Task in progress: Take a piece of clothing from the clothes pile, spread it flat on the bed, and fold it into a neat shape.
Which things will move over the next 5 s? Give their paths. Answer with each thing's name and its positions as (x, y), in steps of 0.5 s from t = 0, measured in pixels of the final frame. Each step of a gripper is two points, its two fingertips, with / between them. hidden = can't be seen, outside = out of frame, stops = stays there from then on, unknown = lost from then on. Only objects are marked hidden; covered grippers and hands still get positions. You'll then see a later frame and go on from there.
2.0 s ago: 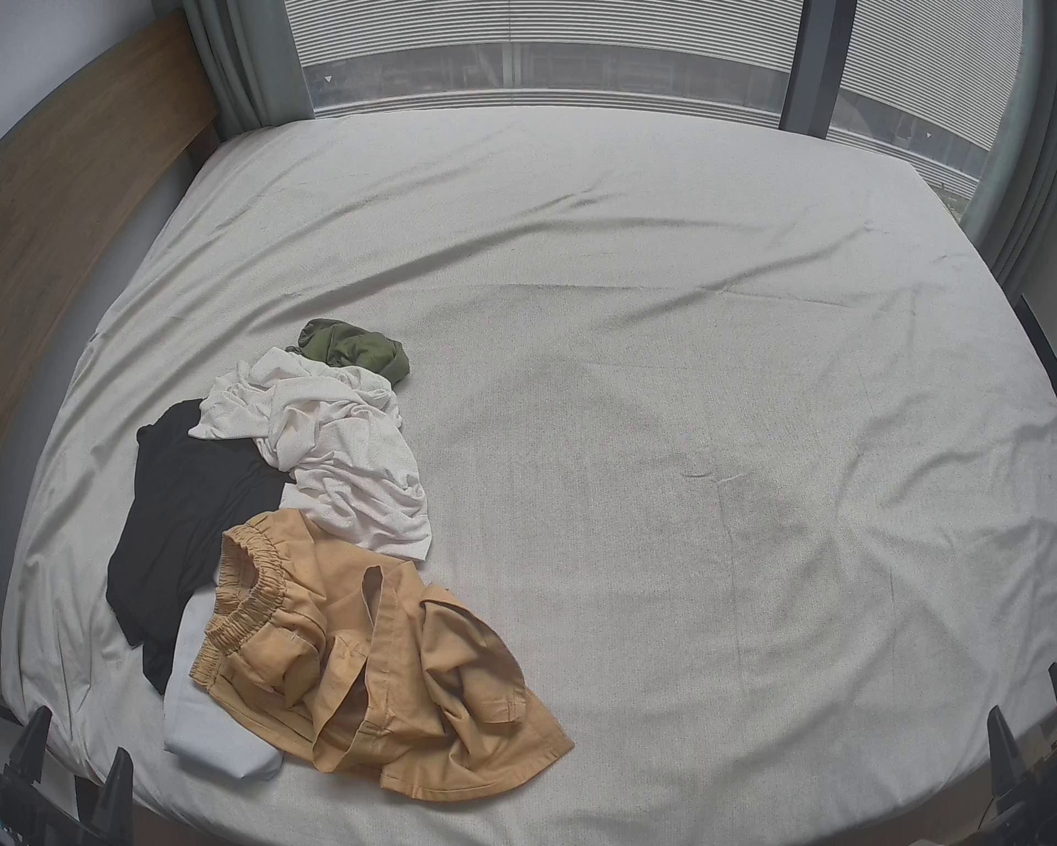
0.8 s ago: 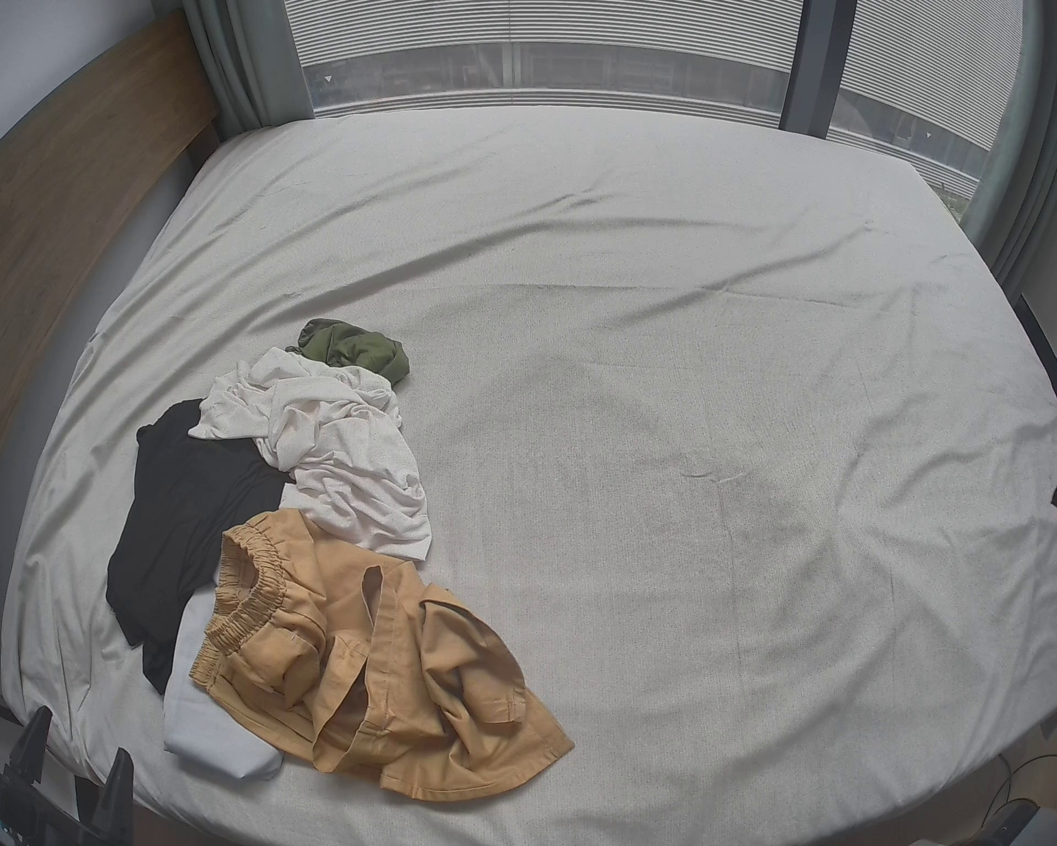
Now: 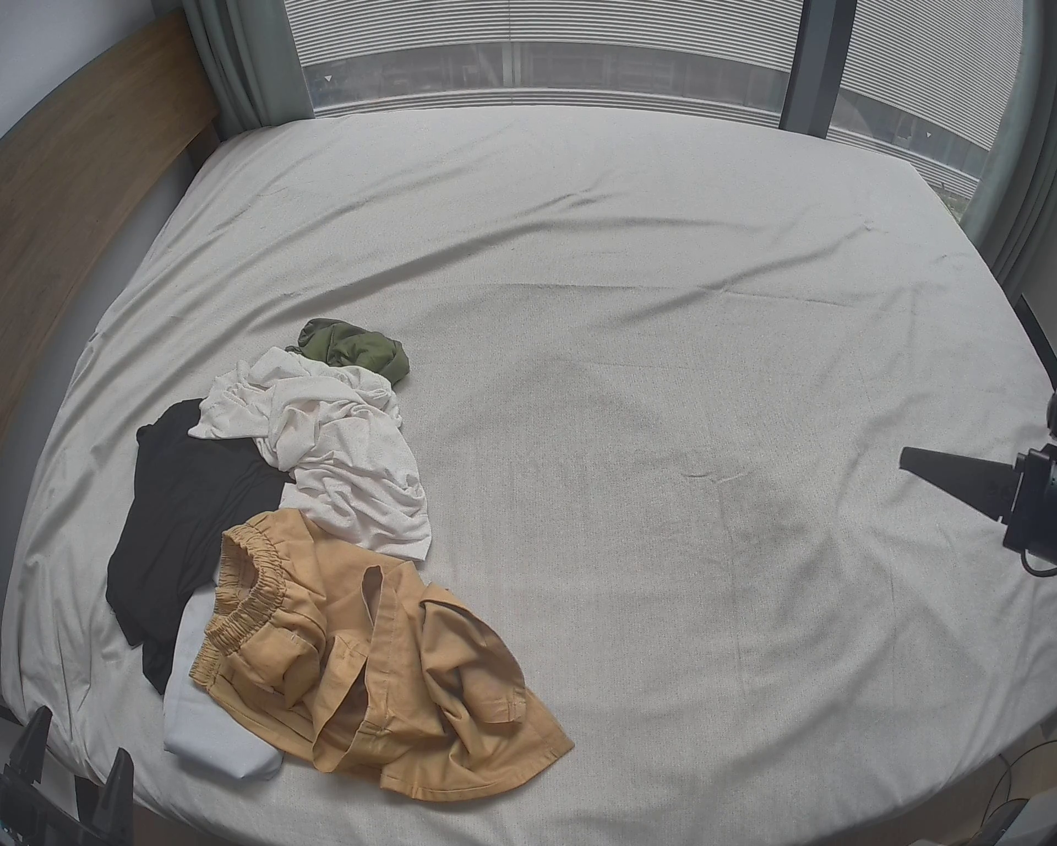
tan shorts: (375, 666) (375, 666) (375, 666) (375, 666) (375, 666) (375, 666) (375, 666) (377, 666) (379, 666) (385, 665) (411, 664)
robot's right gripper: (898, 448)/(928, 455) (784, 481)/(833, 480) (673, 541)/(738, 527) (601, 577)/(672, 557) (547, 637)/(621, 610) (506, 673)/(579, 643) (472, 709)/(543, 678) (456, 712)/(524, 687) (484, 696)/(488, 694) (537, 674)/(541, 672) (613, 659)/(617, 658)

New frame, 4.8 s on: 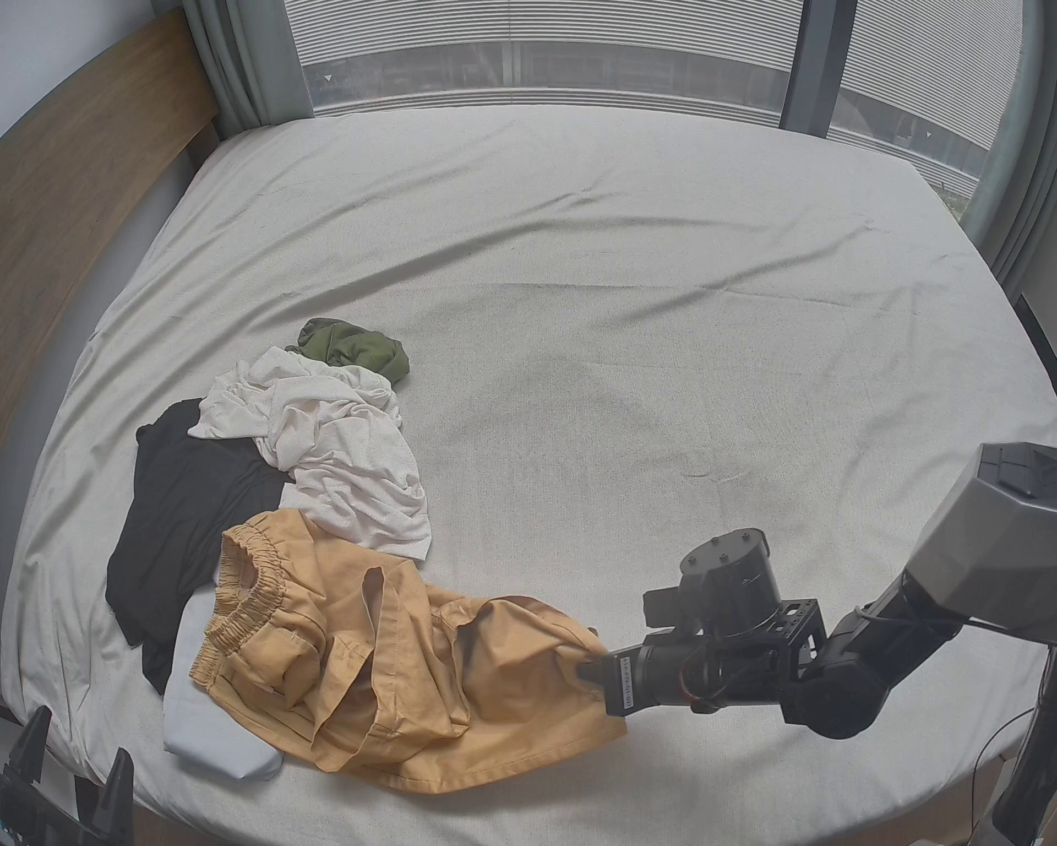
tan shorts: (395, 664) (434, 663) (473, 664) (510, 667) (538, 670) (558, 671) (573, 671) stops
robot's right gripper: (583, 663)/(588, 662) (645, 646)/(650, 645) (706, 637)/(710, 636) (745, 635)/(749, 634) (775, 636)/(779, 636) (798, 635)/(802, 635) (808, 632)/(811, 632) (800, 636)/(830, 636) (811, 613)/(868, 613) (768, 601)/(826, 584) (639, 624)/(708, 589)

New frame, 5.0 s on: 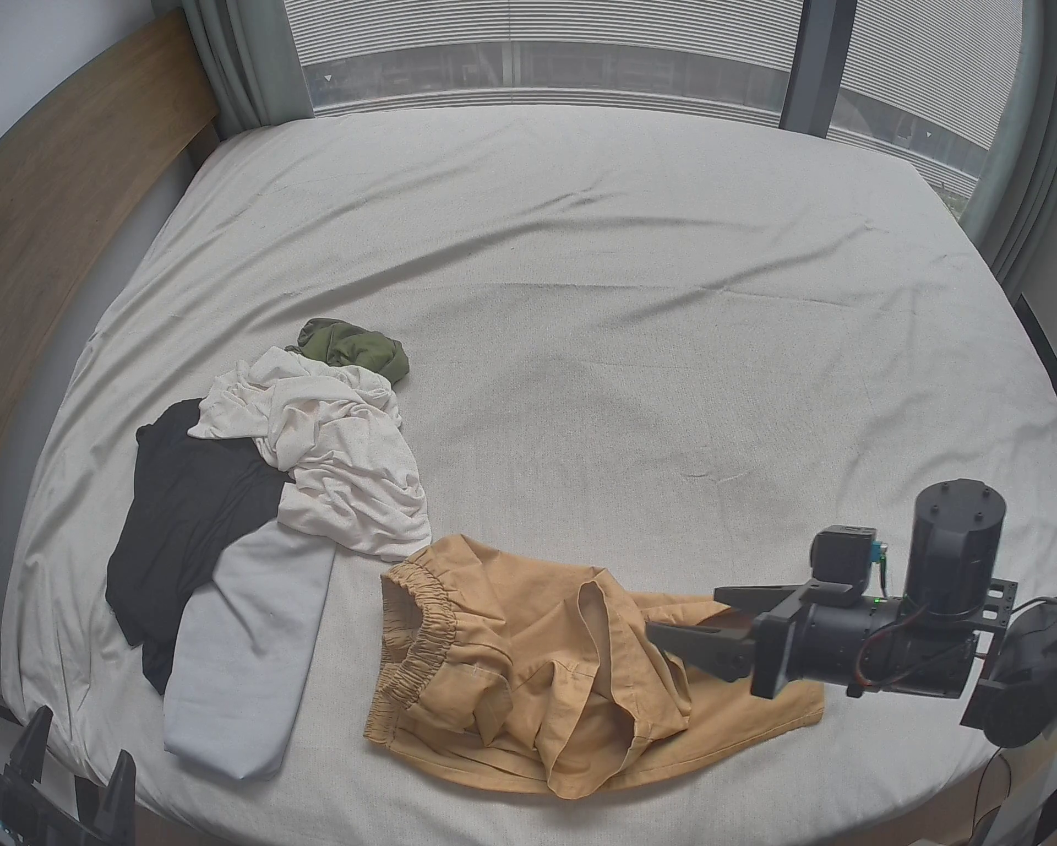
robot's right gripper: (639, 624)/(708, 589) (568, 663)/(642, 632) (547, 677)/(620, 648) (531, 681)/(604, 655) (559, 662)/(562, 661) (603, 642)/(607, 641) (705, 614)/(708, 614) (716, 597)/(718, 596) (672, 637)/(712, 630) (630, 619)/(671, 605) (587, 616)/(631, 599)

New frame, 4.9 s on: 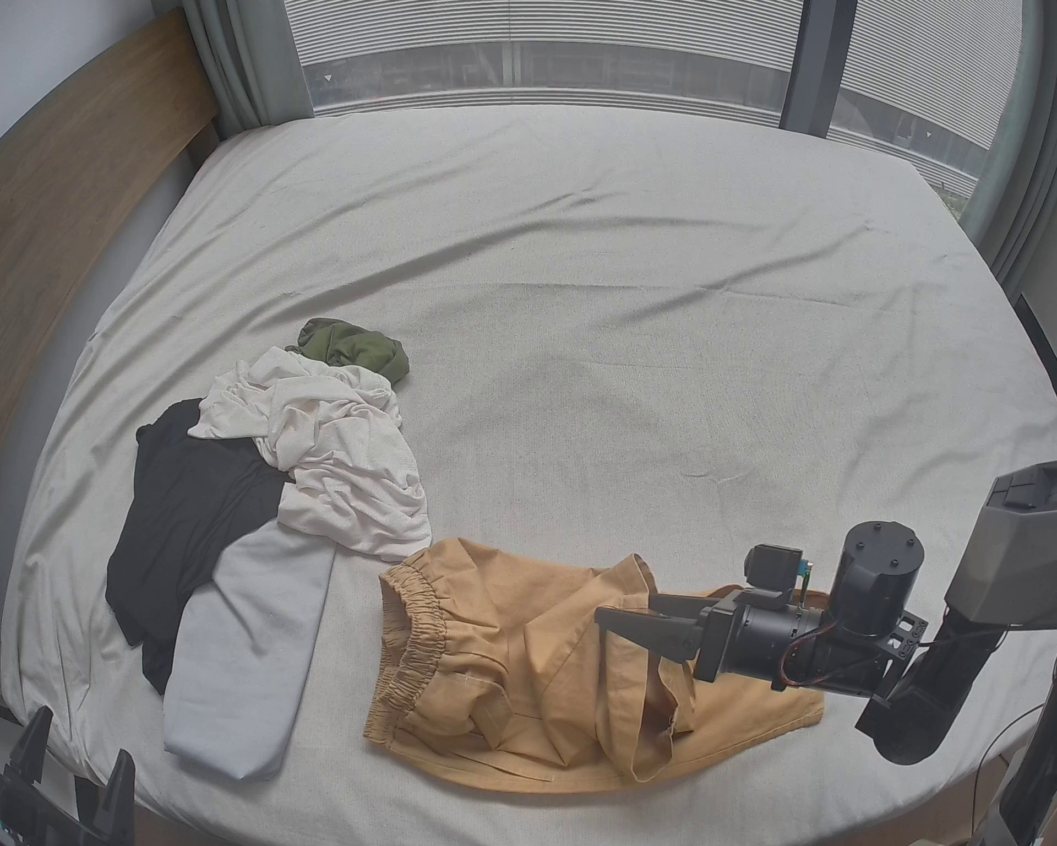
tan shorts: (580, 668) (580, 668) (580, 668) (580, 668) (582, 668) (589, 664) (597, 658) stops
robot's left gripper: (49, 708)/(123, 751) (49, 708)/(123, 751) (49, 708)/(123, 751) (49, 708)/(123, 751) (52, 707)/(130, 758) outside (67, 414)/(78, 431) (214, 448)/(269, 454) (272, 587)/(330, 604) (301, 644)/(360, 664) (331, 653)/(390, 673)
robot's right gripper: (595, 611)/(638, 595) (574, 631)/(620, 611) (549, 630)/(596, 610) (570, 621)/(573, 620) (643, 620)/(645, 619) (734, 581)/(735, 581) (784, 533)/(785, 533) (803, 525)/(803, 525) stops

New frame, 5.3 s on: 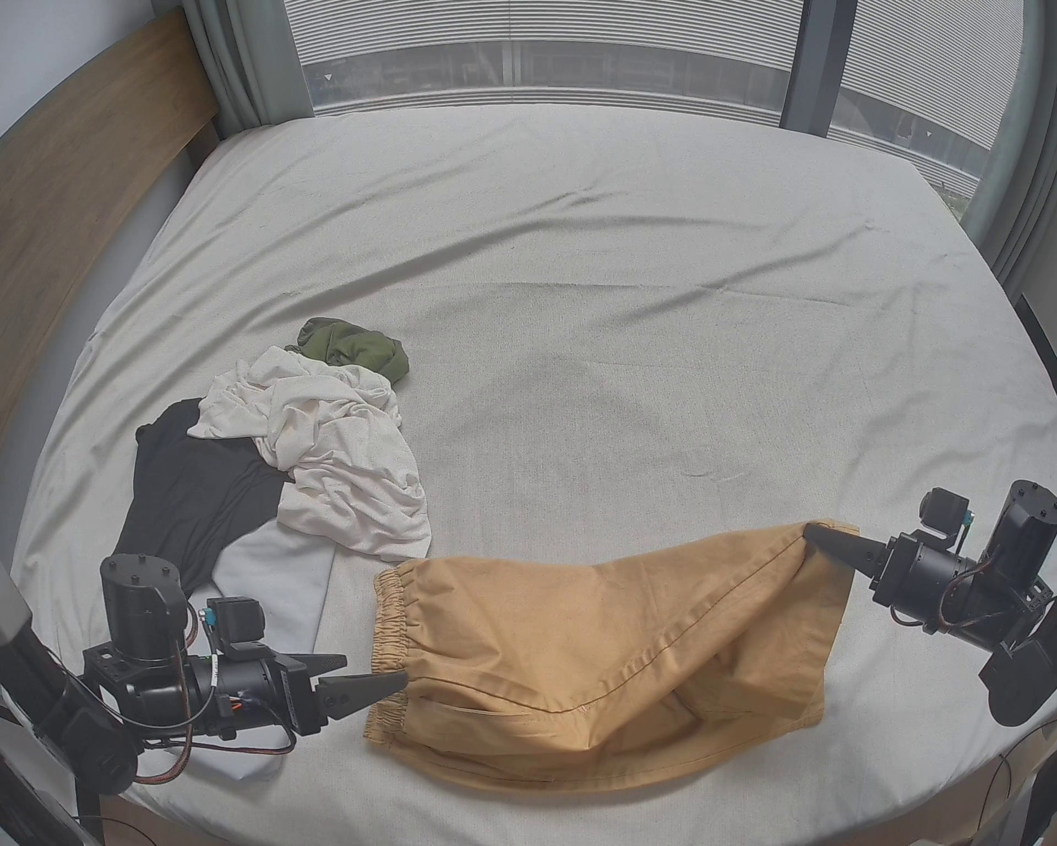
tan shorts: (603, 656) (603, 656) (603, 656) (603, 656) (604, 658) (604, 652) (604, 644) (604, 624) (604, 605) (606, 597) (604, 588)
robot's left gripper: (348, 658)/(406, 678) (383, 663)/(438, 691) (408, 692)/(460, 721) (417, 678)/(468, 707) (442, 679)/(448, 683) (434, 632)/(436, 633) (399, 568)/(402, 569) (374, 527)/(376, 528) (358, 499)/(360, 500) (349, 481)/(352, 483) (337, 468)/(339, 469)
robot's right gripper: (809, 525)/(810, 525) (809, 526)/(810, 526) (809, 526)/(810, 526) (809, 526)/(809, 526) (808, 528)/(809, 528) (819, 522)/(820, 523) (835, 506)/(835, 506) (862, 468)/(862, 469) (879, 441)/(879, 441) (891, 432)/(891, 432) (904, 418)/(903, 419)

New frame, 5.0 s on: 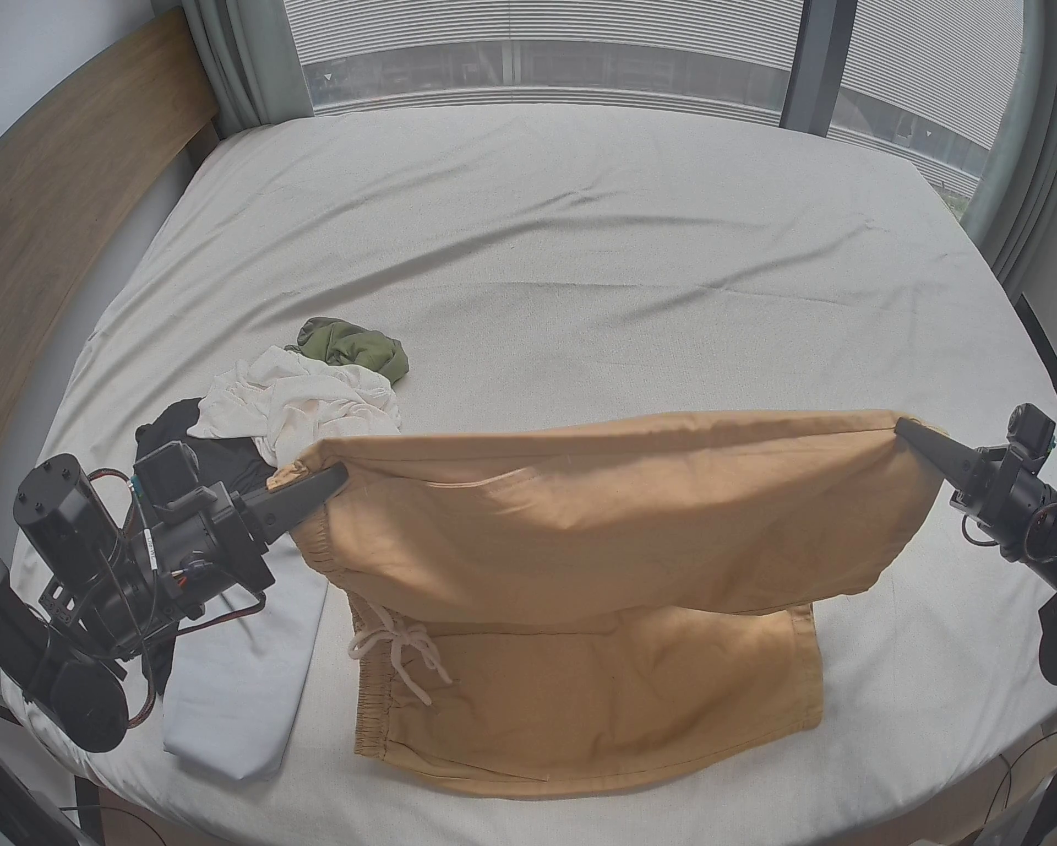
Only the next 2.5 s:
tan shorts: (604, 588) (606, 586) (606, 582) (603, 573) (601, 564) (600, 557)
robot's left gripper: (337, 468)/(339, 469) (333, 466)/(336, 467) (324, 457)/(327, 457) (333, 451)/(335, 452) (356, 437)/(358, 437) (365, 412)/(368, 412)
robot's right gripper: (904, 418)/(903, 419) (910, 412)/(910, 413) (914, 408)/(913, 408) (913, 389)/(913, 390) (893, 366)/(892, 367) (862, 355)/(862, 356)

